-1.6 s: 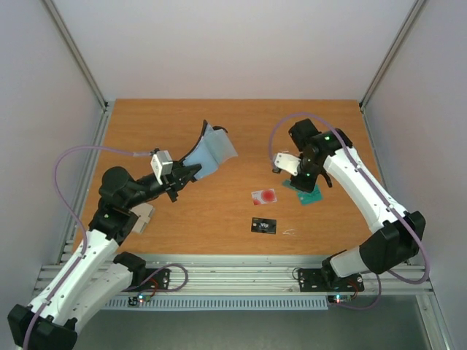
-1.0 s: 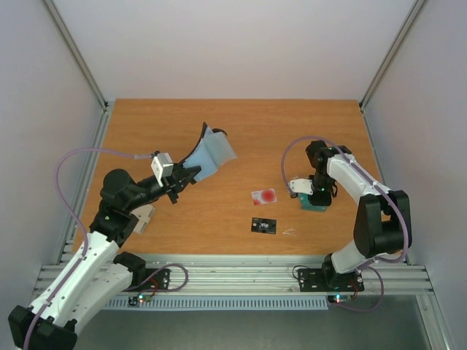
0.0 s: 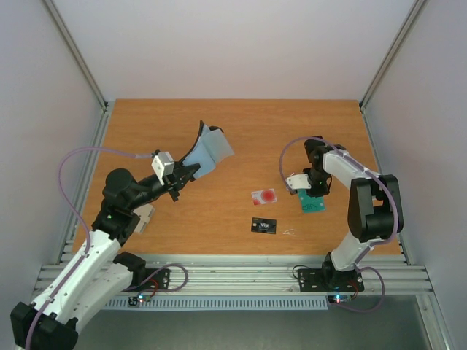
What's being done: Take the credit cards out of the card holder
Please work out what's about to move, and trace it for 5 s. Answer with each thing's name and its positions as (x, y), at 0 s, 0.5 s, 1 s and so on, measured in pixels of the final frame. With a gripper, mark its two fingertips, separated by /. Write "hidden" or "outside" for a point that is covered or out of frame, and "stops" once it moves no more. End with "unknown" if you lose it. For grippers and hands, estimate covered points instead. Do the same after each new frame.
black card holder with clear sleeves: (206, 151) (215, 149) (227, 146) (233, 153) (230, 140) (218, 145) (218, 149) (223, 148) (222, 145) (217, 141) (218, 140)
teal credit card with dark stripe: hidden hidden (236, 144) (245, 149) (244, 136) (231, 142) (229, 148) (234, 149) (224, 151) (213, 145) (214, 146)
robot's left gripper: (197, 163)/(198, 164) (201, 165)/(202, 166) (211, 160)/(212, 161) (218, 167)/(219, 168) (211, 147)/(220, 169) (209, 147)/(214, 153) (211, 154)/(212, 155) (214, 154)/(215, 155) (214, 150)/(215, 151) (210, 145)/(211, 146) (211, 147)/(212, 147)
robot's right gripper: (310, 195)/(308, 192) (297, 138)/(299, 123) (267, 134)/(273, 108) (246, 159)/(246, 149) (245, 144)/(245, 144) (232, 150)/(232, 150) (235, 153)/(241, 135) (243, 149)/(248, 132) (241, 150)/(246, 135) (226, 165)/(239, 140) (231, 144)/(231, 144)

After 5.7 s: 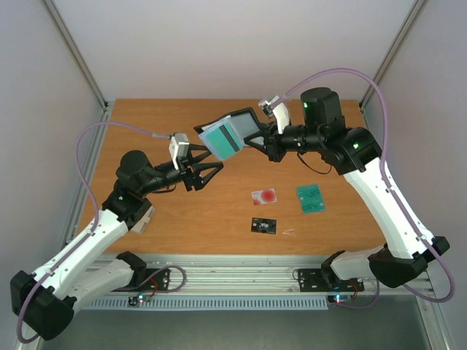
black card holder with clear sleeves: (230, 133) (229, 139) (228, 142) (225, 144) (222, 143) (220, 137) (221, 138) (222, 141) (222, 143) stops
teal credit card with dark stripe: (223, 141) (219, 147) (219, 151) (219, 153) (218, 152) (216, 148) (218, 150) (220, 152) (222, 152) (226, 151) (233, 150)
robot's left gripper: (214, 149)/(222, 164) (213, 148)/(221, 162) (211, 148)/(221, 164) (217, 158)/(219, 166) (208, 150)/(209, 151) (211, 151)/(212, 153) (218, 157)/(219, 158) (219, 160)/(220, 161) stops
robot's right gripper: (244, 141)/(244, 141) (239, 155)/(239, 155) (243, 155)/(243, 155) (240, 153)/(240, 153) (257, 137)/(261, 129) (222, 148)/(222, 140) (229, 146)/(228, 139) (228, 147)/(228, 147) (230, 147)/(230, 147) (234, 144)/(234, 144) (233, 150)/(233, 150)

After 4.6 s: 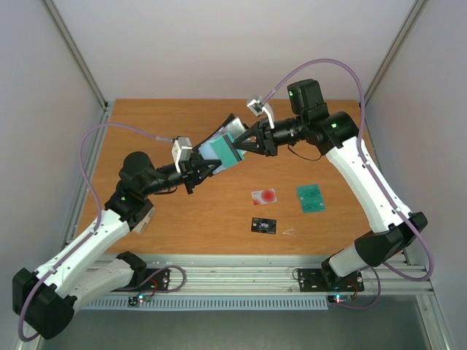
black card holder with clear sleeves: (221, 144) (222, 146) (196, 143) (180, 141) (174, 141) (175, 142) (191, 150) (210, 167) (208, 182) (204, 184) (204, 184)
teal credit card with dark stripe: (227, 151) (235, 149) (294, 168) (320, 189) (321, 208) stops
robot's left gripper: (219, 160)/(220, 161) (219, 162)/(219, 163) (201, 150)/(202, 151) (181, 153)/(182, 154) (176, 154)/(177, 154) (177, 154)/(178, 155) (190, 161)/(191, 162) (209, 175)/(210, 175) (162, 182)/(188, 179) (138, 158)/(167, 163) (120, 174)/(147, 169)
robot's right gripper: (233, 147)/(233, 146) (241, 147)/(241, 147) (306, 139)/(306, 139) (327, 204)/(327, 204) (323, 210)/(323, 210) (321, 205)/(321, 205) (309, 198)/(326, 203) (316, 163)/(341, 173) (323, 146)/(345, 161) (346, 150)/(373, 160) (321, 172)/(346, 173)

